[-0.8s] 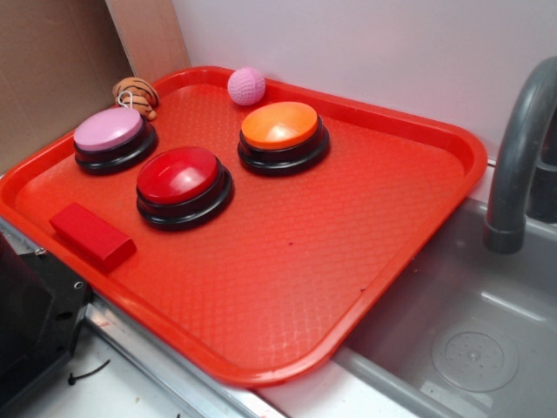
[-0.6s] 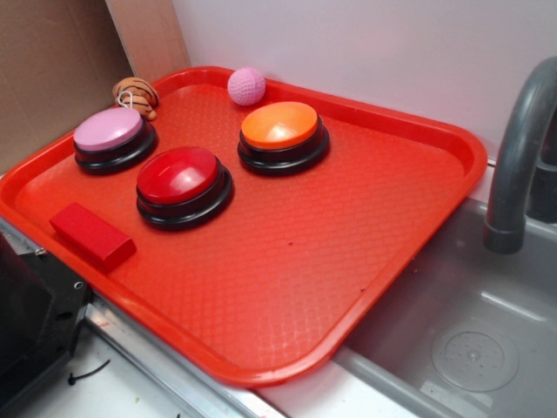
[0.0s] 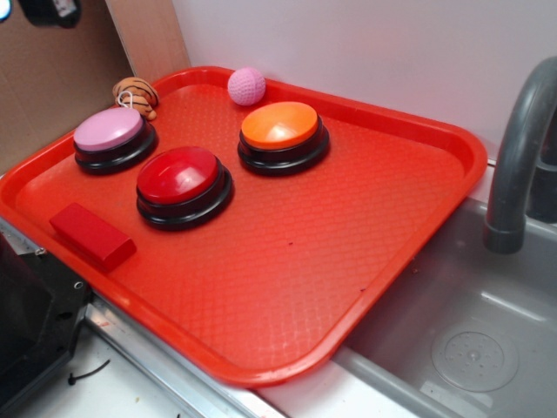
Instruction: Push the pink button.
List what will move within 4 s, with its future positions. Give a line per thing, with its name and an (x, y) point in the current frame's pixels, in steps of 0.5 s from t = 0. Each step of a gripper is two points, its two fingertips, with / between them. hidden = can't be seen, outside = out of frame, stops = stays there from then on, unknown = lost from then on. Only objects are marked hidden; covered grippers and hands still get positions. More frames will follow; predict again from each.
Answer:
robot's right gripper: (20, 19)/(75, 24) (50, 77)/(108, 73) (82, 105)/(138, 99) (88, 122)/(143, 119) (85, 123)/(141, 120) (74, 100)/(131, 96) (63, 79)/(122, 74) (60, 72)/(119, 67) (54, 61)/(114, 55)

